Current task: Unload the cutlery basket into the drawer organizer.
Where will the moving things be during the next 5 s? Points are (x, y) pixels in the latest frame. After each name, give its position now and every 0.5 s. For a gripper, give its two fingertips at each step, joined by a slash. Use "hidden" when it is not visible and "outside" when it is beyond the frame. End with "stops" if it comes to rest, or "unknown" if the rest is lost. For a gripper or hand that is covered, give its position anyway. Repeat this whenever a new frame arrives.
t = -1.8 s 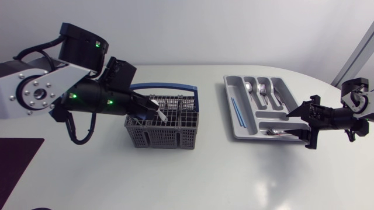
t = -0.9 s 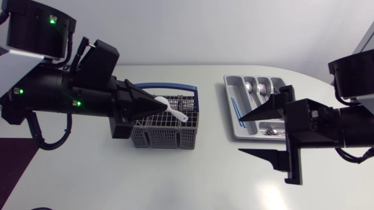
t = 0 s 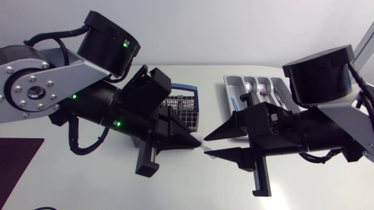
white plastic spoon: (202, 144) (203, 143) (212, 144) (221, 146) (247, 141) (279, 134) (283, 133) (286, 130) (285, 130) (289, 131) (289, 133)
robot's left gripper: (198, 150)/(198, 152) (201, 149)/(201, 150) (204, 153)/(204, 154) (188, 122)/(195, 145) (137, 96)/(148, 117) (135, 113)/(149, 129) (133, 114)/(148, 130) (133, 116)/(148, 132) (132, 115)/(147, 131) (128, 116)/(143, 133) (126, 114)/(142, 131)
robot's right gripper: (204, 155)/(204, 141) (203, 154)/(203, 147) (204, 152)/(204, 151) (209, 154)/(209, 154) (254, 135)/(254, 135) (277, 133)/(277, 133) (283, 133)/(283, 133) (282, 129)/(282, 128) (282, 127)/(282, 127) (285, 131)/(290, 113) (282, 134)/(288, 113)

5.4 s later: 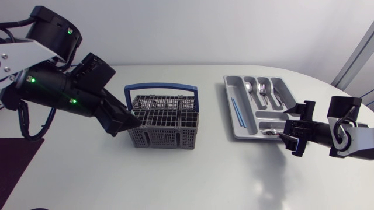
light green plastic spoon: (137, 122) (137, 122) (137, 122) (137, 122) (137, 122) (137, 122) (138, 123) (140, 123) (133, 113) (126, 100) (135, 95)
robot's left gripper: (126, 114)/(141, 130) (122, 114)/(137, 130) (114, 114)/(133, 126) (121, 111)/(142, 119) (122, 112)/(141, 119) (127, 114)/(136, 117) (131, 117)/(135, 119) (133, 118)/(134, 118) (126, 107)/(127, 108) (115, 90)/(117, 91) (128, 79)/(130, 80)
robot's right gripper: (279, 136)/(284, 114) (280, 118)/(293, 94) (263, 127)/(280, 103) (262, 137)/(279, 111) (263, 140)/(281, 113) (263, 141)/(281, 114) (263, 141)/(280, 114) (263, 144)/(280, 117) (263, 144)/(279, 117) (260, 145)/(277, 117) (245, 142)/(262, 112)

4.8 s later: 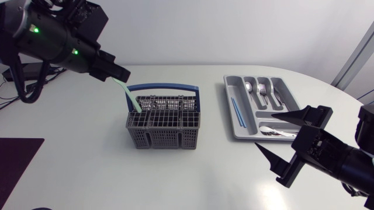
light green plastic spoon: (125, 92) (149, 99) (173, 106) (192, 112) (192, 111) (192, 109) (207, 111) (243, 119) (272, 125) (283, 127) (284, 129)
robot's left gripper: (115, 77)/(117, 78) (150, 85)/(152, 86) (176, 96)/(177, 97) (184, 104)/(186, 105) (185, 104)/(186, 104) (184, 101)/(186, 101) (178, 94)/(189, 98) (137, 67)/(162, 73) (105, 74)/(131, 80) (94, 80)/(121, 87) (91, 81)/(118, 90)
robot's right gripper: (254, 145)/(272, 116) (228, 143)/(243, 115) (203, 127)/(217, 104) (190, 121)/(203, 105) (191, 115)/(198, 107) (192, 114)/(193, 113) (189, 117)/(190, 116) (233, 124)/(234, 123) (267, 128)/(268, 127) (280, 131)/(280, 130) (284, 131)/(284, 128)

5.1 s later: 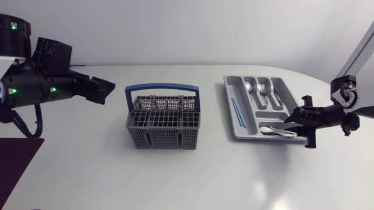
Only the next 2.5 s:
robot's left gripper: (91, 82)/(118, 91) (71, 79)/(101, 90) (44, 88)/(79, 98) (36, 100)/(73, 110) (39, 112)/(75, 120) (46, 126)/(79, 129)
robot's right gripper: (284, 132)/(283, 124) (285, 129)/(289, 107) (295, 109)/(316, 85) (313, 106)/(351, 89) (314, 112)/(356, 101) (301, 124)/(338, 120)

